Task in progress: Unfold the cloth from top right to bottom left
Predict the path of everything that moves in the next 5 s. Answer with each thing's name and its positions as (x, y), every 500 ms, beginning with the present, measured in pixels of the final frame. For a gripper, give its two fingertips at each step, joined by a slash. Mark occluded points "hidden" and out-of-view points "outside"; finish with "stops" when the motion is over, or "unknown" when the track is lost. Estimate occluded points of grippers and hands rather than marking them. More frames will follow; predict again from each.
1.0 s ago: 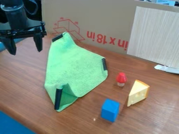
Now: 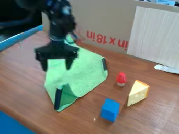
green cloth with black tape: (72, 72) (72, 72) (72, 72) (72, 72) (72, 72) (71, 72) (70, 72) (69, 73) (67, 74) (57, 74) (48, 74)
black robot gripper: (45, 71)/(68, 70) (66, 64)/(87, 62) (82, 60)/(103, 58) (88, 64)/(108, 62) (93, 68)/(112, 67) (93, 66)/(109, 66) (90, 62)/(99, 61) (82, 60)/(86, 59) (54, 65)/(59, 64) (27, 64)/(32, 63) (10, 58)/(15, 57)

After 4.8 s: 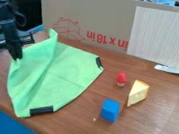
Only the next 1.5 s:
green cloth with black tape: (50, 74) (46, 75) (44, 74) (43, 74)
black robot gripper: (15, 60)/(20, 59) (3, 55)/(8, 54) (0, 52)/(2, 51) (0, 54)/(1, 52)

